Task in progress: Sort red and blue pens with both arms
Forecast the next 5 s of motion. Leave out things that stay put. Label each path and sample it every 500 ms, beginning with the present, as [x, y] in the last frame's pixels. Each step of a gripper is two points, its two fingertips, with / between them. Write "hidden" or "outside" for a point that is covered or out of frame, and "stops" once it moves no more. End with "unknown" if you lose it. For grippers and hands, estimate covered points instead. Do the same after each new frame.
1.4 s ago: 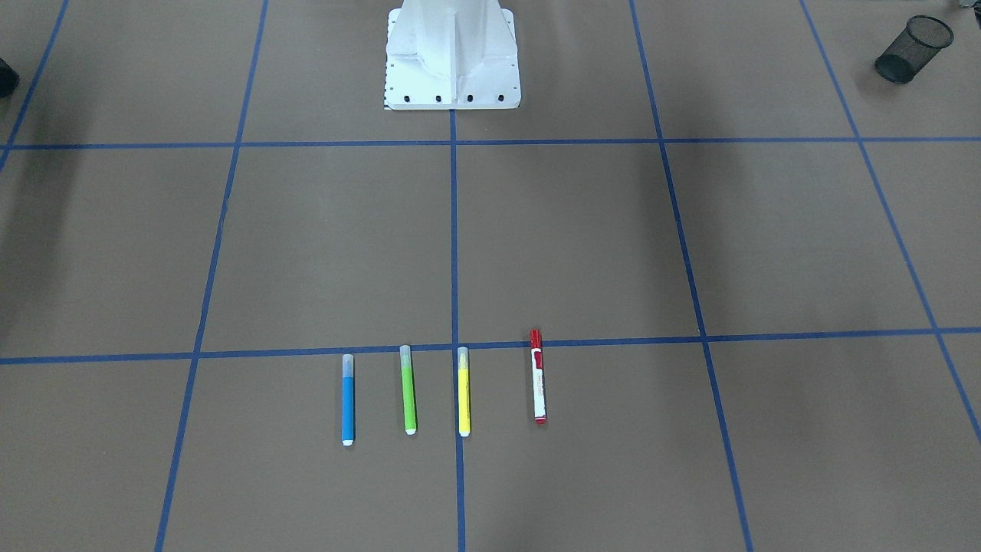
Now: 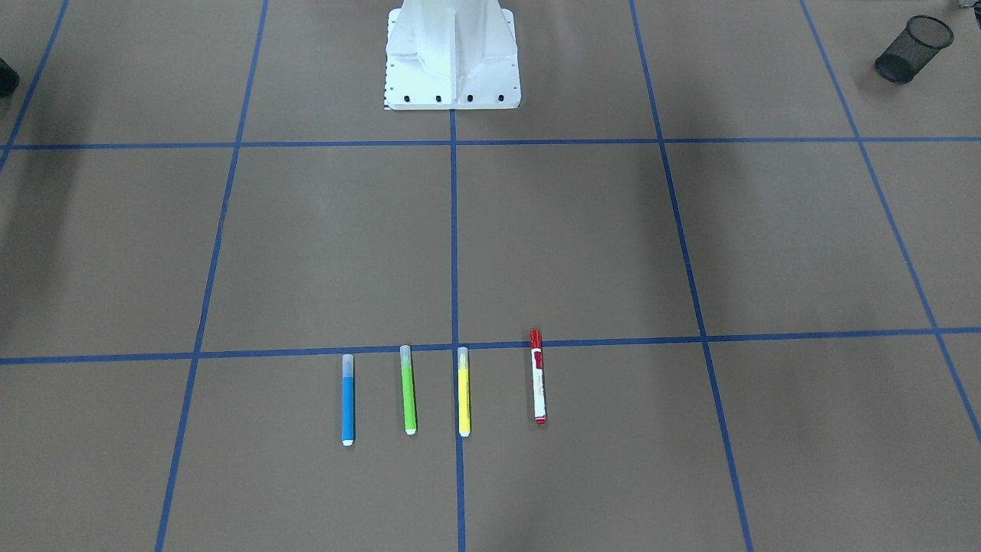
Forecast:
robot's left gripper: outside outside outside outside outside outside/[969, 270] [916, 341]/[844, 328] [714, 363]/[646, 356] [605, 364]/[542, 360] [559, 353]/[506, 348] [552, 357]/[506, 351]
robot's right gripper: outside outside outside outside outside outside outside outside outside [37, 293]/outside [100, 304]/[32, 312]

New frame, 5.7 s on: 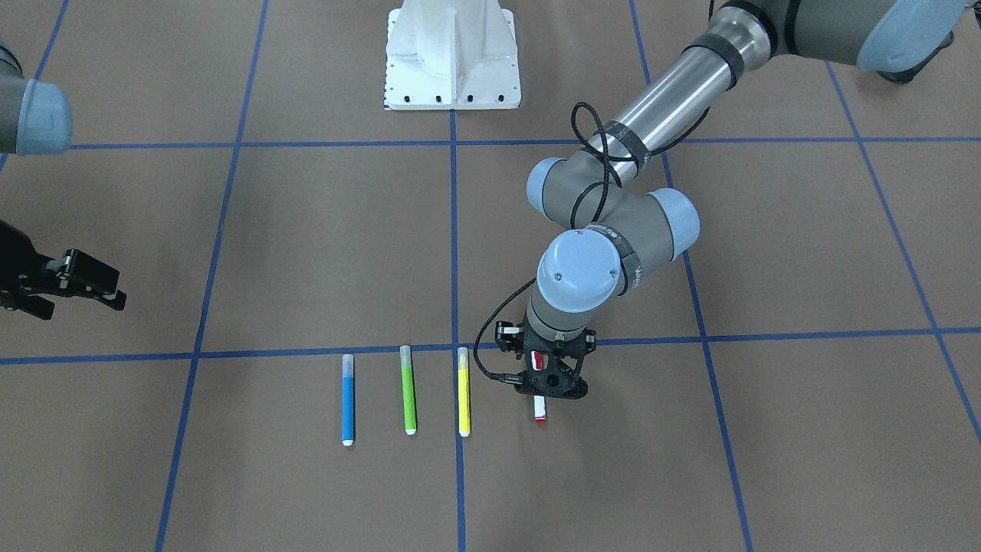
red and white marker pen: [538, 377] [538, 377] [538, 377] [545, 381] [576, 397] [607, 414] [649, 419] [671, 418] stops
robot's left gripper: [550, 357]/[516, 353] [552, 356]/[523, 353] [550, 355]/[526, 353] [542, 351]/[523, 349] [544, 358]/[534, 358] [590, 381]/[579, 382] [646, 381]/[636, 382] [666, 380]/[656, 381] stops
robot's right gripper: [120, 304]/[52, 313] [121, 304]/[54, 313] [119, 304]/[52, 313] [118, 304]/[52, 313] [119, 303]/[52, 313] [144, 311]/[75, 321] [257, 332]/[190, 340] [337, 359]/[275, 365] [357, 367]/[302, 373] [363, 371]/[316, 376] [368, 368]/[326, 373]

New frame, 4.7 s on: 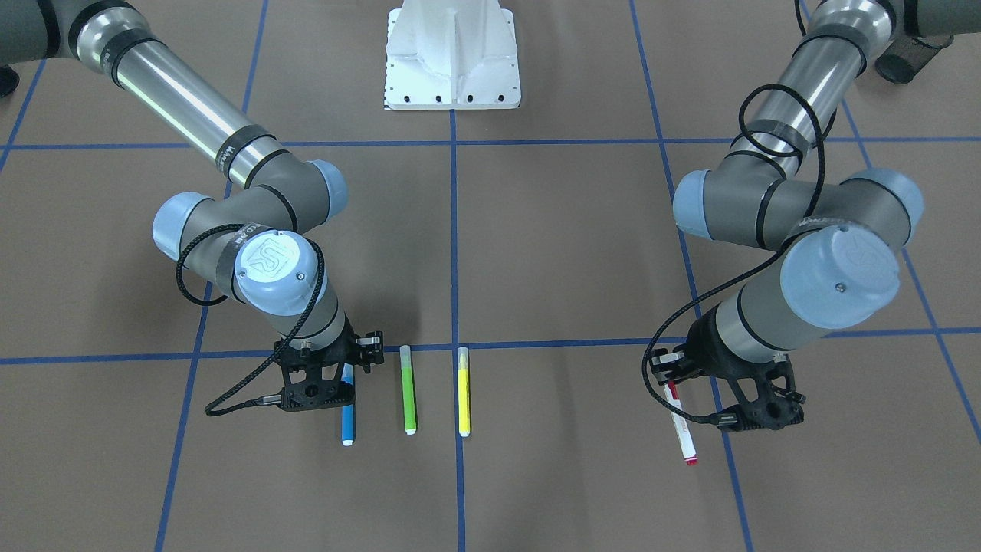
red and white marker pen: [679, 417] [679, 417] [679, 417] [679, 417] [682, 416] [712, 401] [752, 384] [835, 351] hidden hidden hidden
blue marker pen: [348, 400] [348, 400] [348, 400] [349, 400] [345, 400] [309, 399] [259, 394] [149, 366] hidden hidden hidden
robot's left gripper: [668, 377]/[658, 378] [669, 377]/[658, 378] [668, 377]/[658, 378] [668, 377]/[658, 378] [669, 377]/[658, 378] [676, 369]/[666, 370] [741, 349]/[730, 349] [830, 312]/[819, 311] [946, 266]/[933, 265] outside outside
robot's right gripper: [367, 370]/[321, 375] [367, 369]/[328, 373] [363, 370]/[331, 374] [360, 372]/[332, 375] [355, 374]/[344, 376] [352, 383]/[340, 385] [268, 364]/[256, 365] [153, 336]/[140, 339] [41, 290]/[26, 293] outside outside

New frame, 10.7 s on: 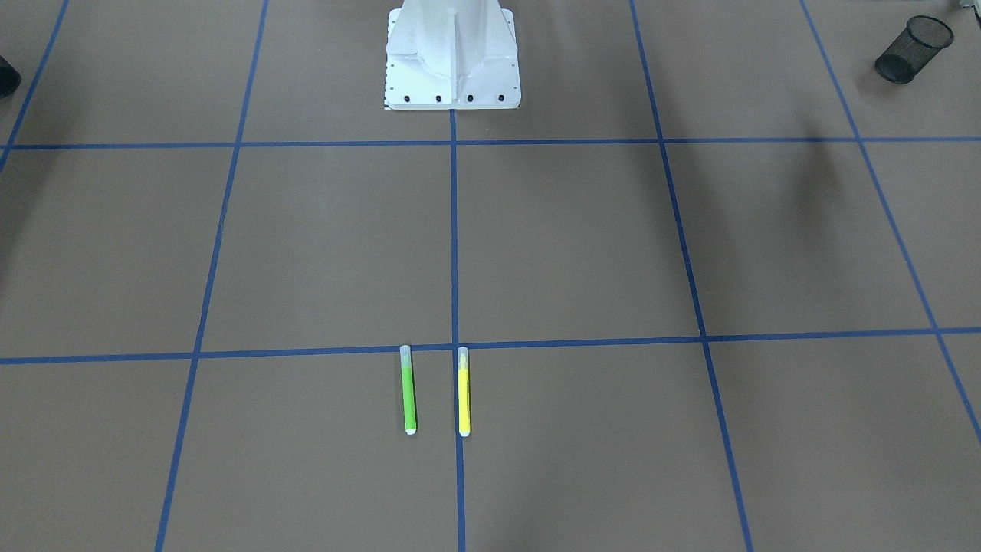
red and white marker pen: hidden hidden [952, 5] [945, 7] [936, 10] [926, 17] [917, 36] [914, 43] stops
robot's left gripper: outside outside outside outside outside outside outside/[918, 8] outside/[955, 14] outside outside outside

